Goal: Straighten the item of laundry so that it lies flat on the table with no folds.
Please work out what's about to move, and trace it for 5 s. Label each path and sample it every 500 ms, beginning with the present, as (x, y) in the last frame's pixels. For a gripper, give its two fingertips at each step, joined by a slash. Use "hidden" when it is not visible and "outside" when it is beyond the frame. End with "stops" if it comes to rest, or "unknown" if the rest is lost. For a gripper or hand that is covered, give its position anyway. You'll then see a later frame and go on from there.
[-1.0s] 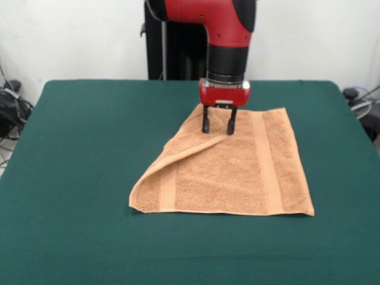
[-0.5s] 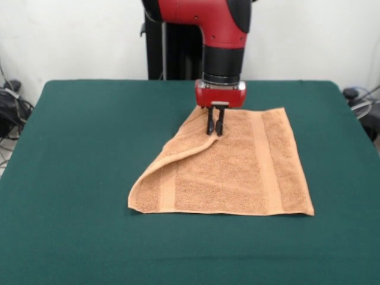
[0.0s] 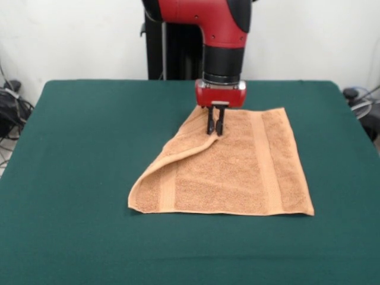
orange towel: (226, 166) (224, 164) (222, 163) (220, 161) stops
gripper: (216, 133)/(216, 133) (204, 124)/(204, 124) (188, 109)/(188, 109) (185, 101)/(185, 101) (180, 99)/(180, 99) (170, 95)/(170, 95) (175, 96)/(174, 96) (185, 95)/(166, 97) (187, 95)/(168, 97) (194, 87)/(175, 89) (189, 69)/(169, 69)

